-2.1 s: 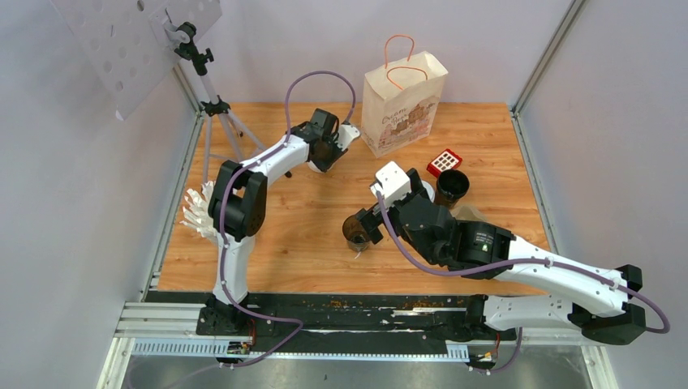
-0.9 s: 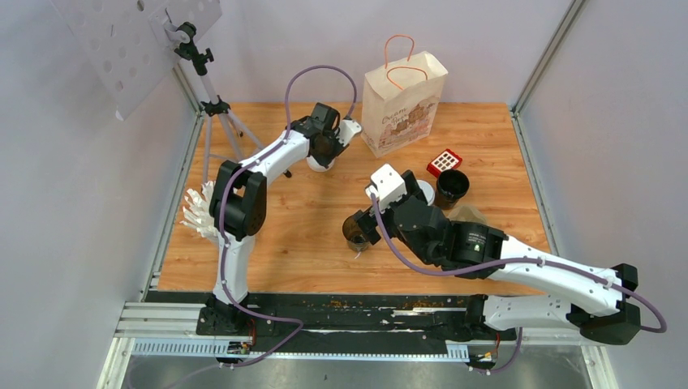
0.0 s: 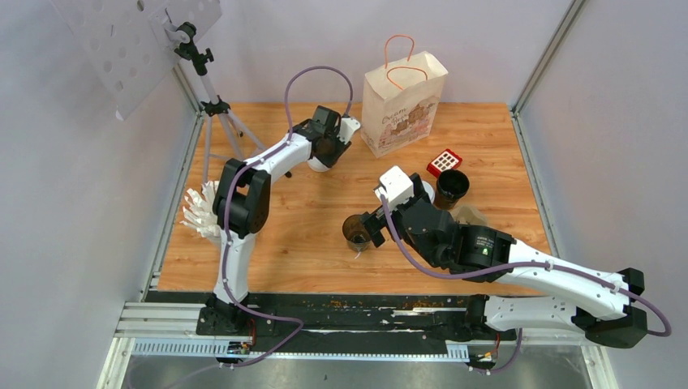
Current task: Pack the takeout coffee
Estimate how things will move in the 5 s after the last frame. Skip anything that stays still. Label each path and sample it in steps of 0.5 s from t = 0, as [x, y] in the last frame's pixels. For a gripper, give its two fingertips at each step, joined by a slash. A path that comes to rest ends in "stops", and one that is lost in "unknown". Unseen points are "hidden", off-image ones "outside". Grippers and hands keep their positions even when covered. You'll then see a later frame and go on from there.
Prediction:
white plastic lid: [321, 158] [322, 157] [322, 156] [322, 153] [327, 142] [347, 152] [362, 175] [369, 177] [374, 179] [374, 181] [370, 189]
robot's left gripper: [330, 158]/[335, 163] [334, 161]/[334, 161] [334, 162]/[334, 162] [330, 161]/[330, 161] [332, 147]/[332, 147] [351, 143]/[351, 143] [361, 171]/[361, 171] [371, 172]/[371, 172] [371, 171]/[371, 171] [371, 173]/[371, 173] [360, 156]/[364, 157]
robot's right gripper: [366, 217]/[397, 192] [366, 217]/[397, 192] [366, 217]/[397, 192] [365, 220]/[396, 196] [363, 227]/[392, 203] [357, 224]/[385, 192] [364, 203]/[394, 171] [356, 205]/[382, 172] [359, 194]/[388, 164] [361, 192]/[386, 166] [360, 203]/[380, 175]

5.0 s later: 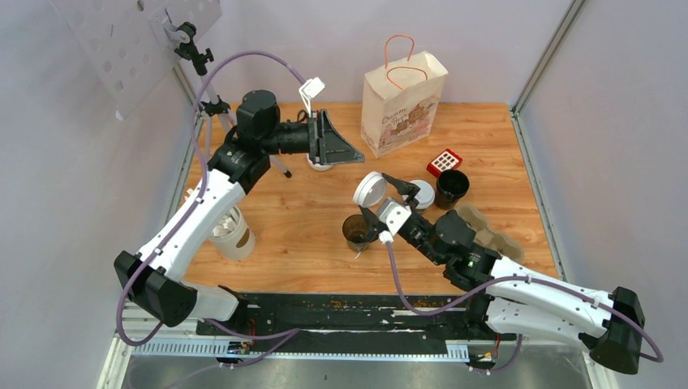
white plastic lid: [370, 189] [356, 197] hidden [363, 227] stops
robot's left gripper: [359, 155]/[363, 156] [280, 137]/[309, 140] [239, 134]/[273, 137] [240, 136]/[274, 139] [239, 136]/[273, 140] [238, 136]/[272, 140] [237, 136]/[272, 140] [282, 145]/[307, 153] [325, 199]/[342, 206] [335, 216]/[349, 220] [337, 225]/[348, 228]
robot's right gripper: [360, 203]/[380, 176] [357, 216]/[378, 191] [354, 238]/[375, 214] [356, 239]/[377, 217] [353, 239]/[374, 217] [354, 242]/[375, 220] [352, 239]/[375, 216] [370, 210]/[390, 197] [374, 222]/[385, 217] [371, 222]/[382, 218] [371, 225]/[381, 221]

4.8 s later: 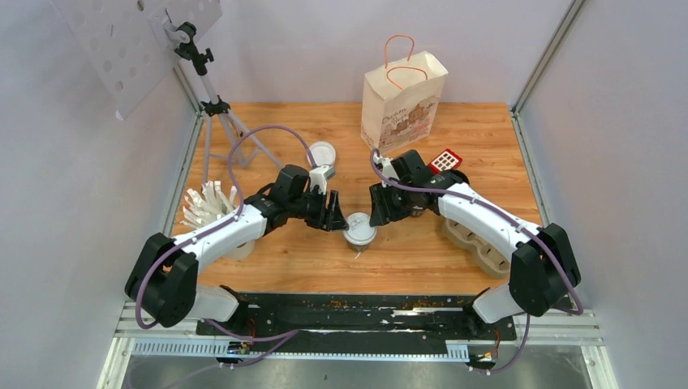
robot's left gripper: [337, 223]/[348, 227] [338, 225]/[348, 228] [339, 223]/[351, 227] [342, 224]/[353, 227] [343, 222]/[354, 225] [345, 219]/[356, 222] [348, 220]/[357, 222] [351, 221]/[358, 223] [351, 221]/[358, 223] [351, 226]/[358, 228] [349, 231]/[359, 231]
robot's right gripper: [371, 224]/[381, 220] [370, 225]/[379, 222] [370, 227]/[381, 223] [369, 227]/[382, 223] [370, 224]/[383, 220] [373, 219]/[381, 216] [374, 218]/[379, 217] [374, 220]/[378, 219] [374, 221]/[378, 220] [369, 218]/[374, 216] [364, 215]/[369, 213]

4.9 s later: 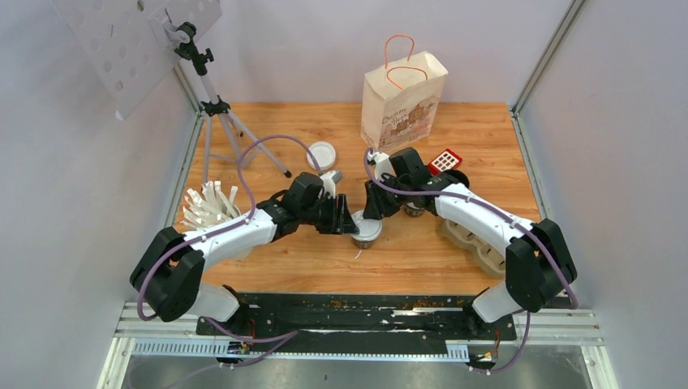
robot's left gripper: [349, 231]/[358, 231] [344, 226]/[357, 226] [339, 211]/[355, 214] [345, 217]/[357, 222] [346, 223]/[355, 227] [347, 223]/[356, 227] [347, 223]/[356, 227] stops
robot's right gripper: [364, 216]/[369, 213] [363, 214]/[371, 210] [365, 223]/[386, 220] [368, 237]/[386, 241] [364, 236]/[379, 240] [365, 237]/[374, 240] [365, 239]/[372, 241] [365, 239]/[371, 241] [372, 235]/[382, 236] stops

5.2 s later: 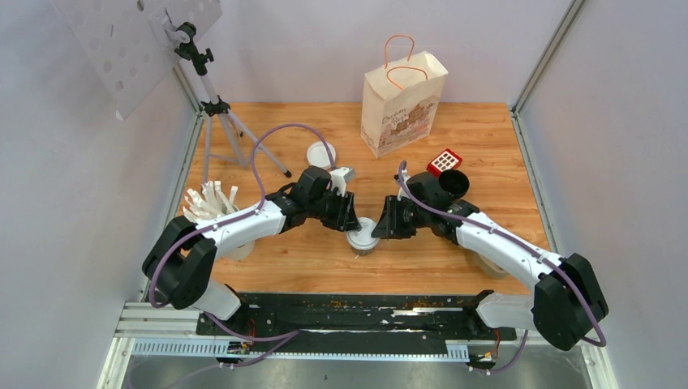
robot's left gripper: [352, 226]/[360, 228] [352, 226]/[360, 228] [352, 226]/[359, 228] [352, 226]/[359, 228] [347, 227]/[355, 228] [341, 233]/[353, 234] stops
robot's right gripper: [372, 235]/[378, 235] [371, 230]/[377, 231] [371, 232]/[377, 232] [372, 233]/[376, 233] [366, 223]/[371, 222] [364, 221]/[375, 218] [363, 232]/[377, 229] [361, 243]/[372, 243] [361, 243]/[367, 244] [362, 244]/[367, 244] [363, 236]/[369, 236]

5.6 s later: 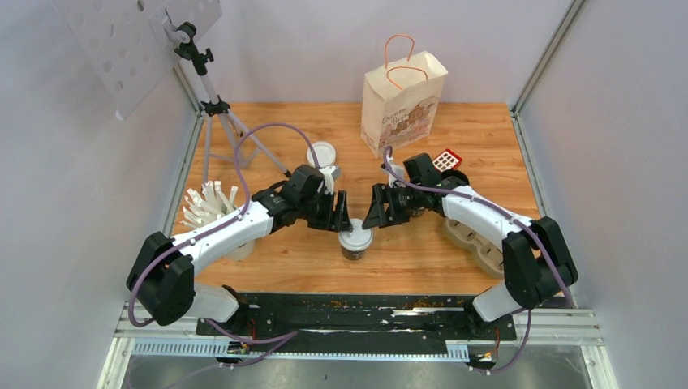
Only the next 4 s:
white plastic lid: [355, 234] [354, 235] [350, 229] [349, 224] stops
dark coffee cup: [355, 241] [354, 238] [350, 232] stops
robot's left gripper: [335, 227]/[352, 229] [335, 224]/[350, 227] [335, 225]/[342, 226] [332, 221]/[340, 223] [330, 205]/[342, 208] [270, 148]/[302, 156] [251, 164]/[283, 173] stops
robot's right gripper: [363, 226]/[377, 225] [369, 227]/[384, 226] [371, 226]/[386, 225] [362, 223]/[381, 217] [359, 220]/[384, 210] [341, 220]/[368, 206] [335, 225]/[363, 208] stops

